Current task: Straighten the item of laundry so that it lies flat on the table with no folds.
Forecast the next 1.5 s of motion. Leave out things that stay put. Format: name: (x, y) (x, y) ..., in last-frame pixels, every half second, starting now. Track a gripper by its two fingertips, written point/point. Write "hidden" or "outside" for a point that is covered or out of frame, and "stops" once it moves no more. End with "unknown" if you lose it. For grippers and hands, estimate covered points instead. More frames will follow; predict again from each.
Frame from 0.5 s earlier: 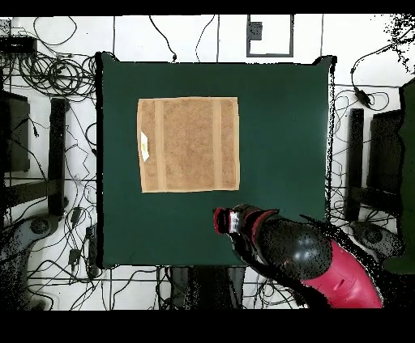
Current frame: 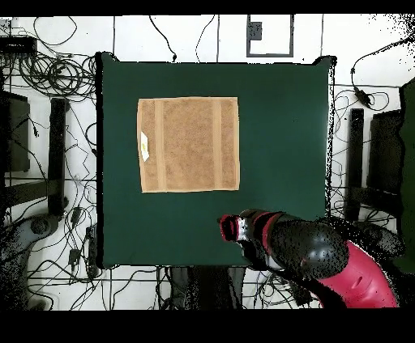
gripper: (229, 218)/(243, 218) (230, 221)/(245, 220) (229, 217)/(243, 216) (252, 224)/(265, 222)

